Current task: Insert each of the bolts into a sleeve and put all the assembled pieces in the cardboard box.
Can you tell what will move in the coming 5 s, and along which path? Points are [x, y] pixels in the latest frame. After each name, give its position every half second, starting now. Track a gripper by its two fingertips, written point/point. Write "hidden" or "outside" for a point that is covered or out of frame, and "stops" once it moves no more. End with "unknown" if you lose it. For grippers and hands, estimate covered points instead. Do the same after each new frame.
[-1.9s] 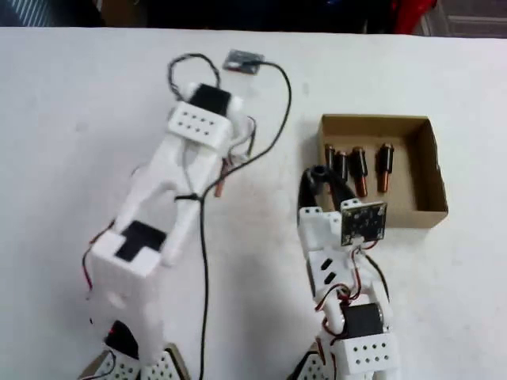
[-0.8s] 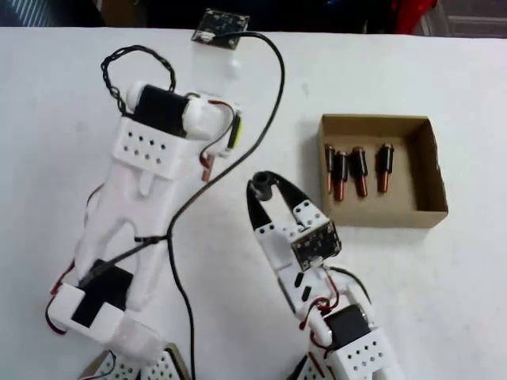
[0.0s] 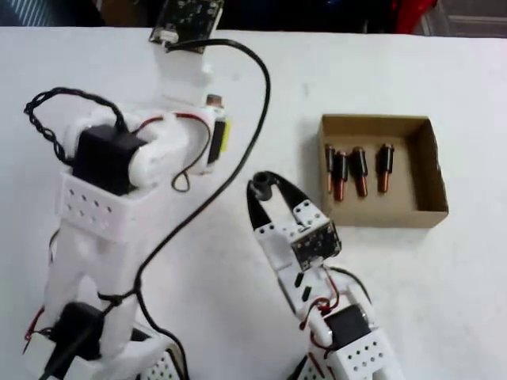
copper bolt: [206, 133] [202, 150] [192, 169] [205, 165] [233, 148] [246, 139] [241, 147] [242, 152] [247, 160] [253, 176] [256, 185]
left gripper: [204, 113]/[218, 117] [199, 127]/[214, 131] [188, 148]/[205, 154] [198, 146]/[216, 152] [224, 129]/[242, 133] [236, 121]/[254, 123] [231, 132]/[250, 133] [231, 137]/[250, 138] [236, 146]/[255, 148] [242, 161]/[260, 164] [245, 169]/[263, 173]

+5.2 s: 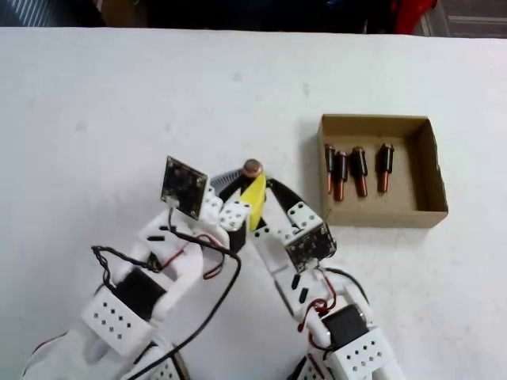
copper bolt: [257, 185] [260, 191] [263, 189] [284, 182] [316, 172] [349, 162] [377, 157] [396, 162] [401, 169] [393, 169] [386, 169]
black sleeve: [257, 190] [258, 189] [262, 188] [283, 179] [315, 170] [348, 160] hidden hidden hidden hidden hidden
assembled bolt and sleeve: [385, 167] [385, 167] [385, 167] [385, 167] [385, 167] [385, 167] hidden hidden [381, 167] [372, 166] [366, 165]
left gripper: [246, 169]/[264, 173] [235, 157]/[276, 174] [176, 132]/[201, 136] [113, 157]/[118, 158] [122, 184]/[127, 183] [131, 210]/[137, 209] [136, 238]/[143, 238] [138, 257]/[144, 258] stops
right gripper: [246, 188]/[266, 177] [246, 186]/[266, 174] [249, 184]/[270, 174] [271, 174]/[292, 166] [302, 162]/[325, 155] [334, 150]/[359, 145] [368, 148]/[390, 145] [391, 156]/[409, 155] [393, 164]/[410, 163] [384, 164]/[402, 161] [376, 164]/[395, 160]

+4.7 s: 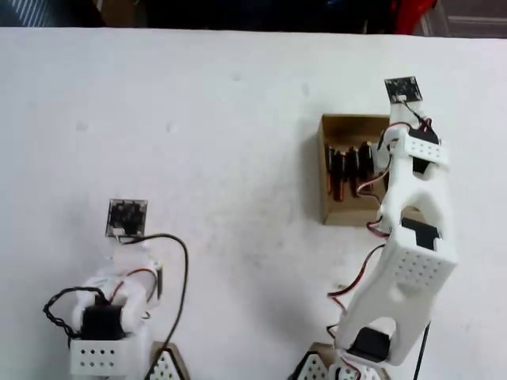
right gripper: [377, 164]/[394, 161] [375, 164]/[395, 160] [376, 154]/[402, 149] [387, 147]/[412, 142] [386, 155]/[409, 150] [376, 172]/[395, 168] [366, 190]/[381, 186] [350, 189]/[369, 188] [320, 209]/[334, 206] [315, 219]/[328, 216] [318, 226]/[329, 223]

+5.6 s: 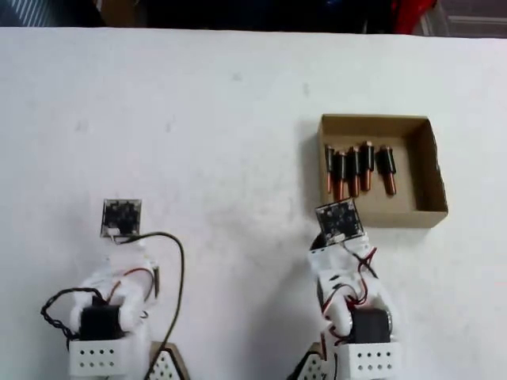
right gripper: [321, 234]/[331, 231] [329, 250]/[338, 248] [331, 257]/[340, 256] stops

